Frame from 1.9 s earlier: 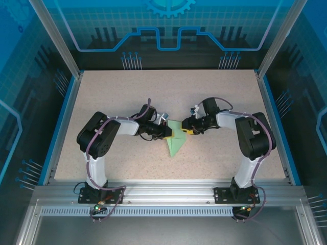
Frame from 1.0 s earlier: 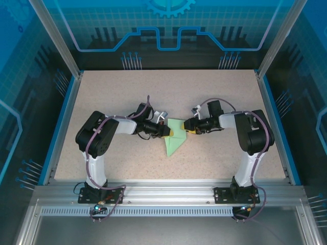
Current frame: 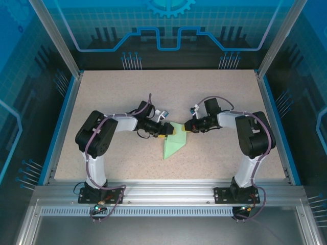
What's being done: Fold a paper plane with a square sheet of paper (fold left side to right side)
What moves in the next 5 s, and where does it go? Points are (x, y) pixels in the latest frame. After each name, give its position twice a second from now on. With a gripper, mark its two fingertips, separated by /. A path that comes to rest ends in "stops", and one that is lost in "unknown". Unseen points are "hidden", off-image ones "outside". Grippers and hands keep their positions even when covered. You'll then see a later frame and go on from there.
green paper sheet: (174, 137) (173, 136) (172, 136) (171, 136) (170, 135) (169, 134) (168, 132) (166, 130) (165, 129) (162, 128) (159, 128)
robot's left gripper: (168, 135)/(174, 134) (163, 130)/(173, 136) (168, 142)/(179, 152) (167, 142)/(176, 153) (166, 143)/(172, 150) (168, 145)/(170, 148) (168, 143)/(169, 144) (165, 140)/(166, 140) (166, 136)/(167, 136) (164, 135)/(164, 135) (159, 135)/(160, 135)
robot's right gripper: (183, 129)/(183, 130) (180, 128)/(180, 128) (178, 126)/(178, 126) (177, 127)/(178, 127) (177, 128)/(177, 128) (177, 127)/(177, 128) (177, 126)/(180, 127) (184, 121)/(190, 124) (181, 125)/(188, 127) (176, 128)/(183, 129) (172, 128)/(178, 130)

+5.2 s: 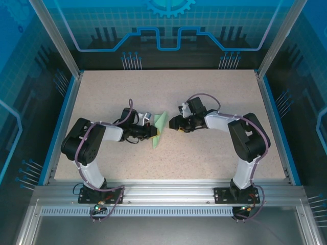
robot's left gripper: (159, 134)/(160, 134) (157, 135)/(157, 134) (156, 135)/(157, 135) (157, 133)/(157, 133) (157, 134)/(158, 133) (154, 133)/(158, 130) (155, 129)/(157, 127) stops
robot's right gripper: (169, 127)/(175, 129) (164, 126)/(170, 128) (162, 123)/(166, 125) (160, 119)/(166, 121) (161, 120)/(167, 123) (161, 121)/(167, 123) (161, 121)/(167, 123) (161, 120)/(168, 123) (160, 118)/(167, 121) stops

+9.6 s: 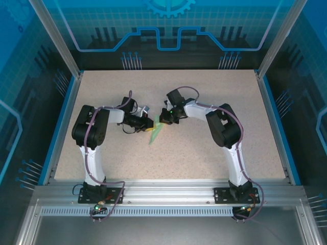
robot's left gripper: (155, 128)/(155, 128) (151, 122)/(154, 121) (159, 135)/(161, 133) (158, 135)/(160, 134) (157, 136)/(159, 135) stops
robot's right gripper: (161, 123)/(161, 123) (161, 123)/(161, 123) (161, 123)/(161, 123) (161, 123)/(161, 123) (161, 123)/(161, 123) (161, 123)/(162, 123) (158, 128)/(158, 128) (158, 129)/(158, 129) (159, 127)/(160, 127) (164, 120)/(165, 120) (167, 115)/(167, 116)

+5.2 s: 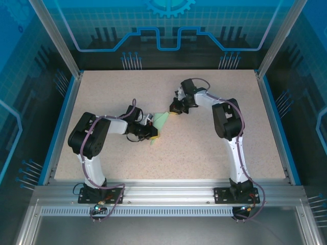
robot's left gripper: (159, 136)/(159, 136) (159, 136)/(159, 136) (158, 136)/(158, 136) (157, 137)/(158, 137) (156, 142)/(157, 142) (155, 142)/(156, 142) (155, 143)/(157, 143) (155, 144)/(156, 144) (153, 149)/(155, 148) (137, 126)/(146, 122) (131, 125)/(142, 121)
robot's right gripper: (170, 112)/(170, 112) (162, 115)/(162, 115) (160, 125)/(160, 125) (160, 125)/(160, 125) (160, 125)/(160, 125) (160, 125)/(160, 125) (160, 125)/(160, 125) (160, 125)/(160, 126) (160, 126)/(160, 126) (162, 112)/(170, 114) (158, 124)/(164, 125)

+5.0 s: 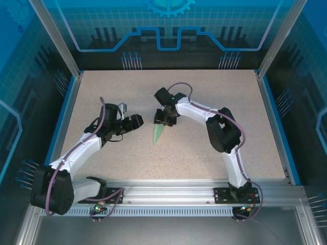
green paper sheet: (159, 128) (162, 131) (170, 134) (175, 136) (175, 136) (175, 134) (177, 120) (179, 112) stops
robot's right gripper: (157, 123)/(164, 125) (163, 122)/(163, 122) (183, 136)/(183, 136) (178, 134)/(189, 132) (174, 148)/(184, 144) (178, 145)/(178, 145) (179, 124)/(179, 124) (180, 119)/(180, 119) (180, 120)/(181, 120) (179, 120)/(183, 120) (180, 115)/(189, 114)

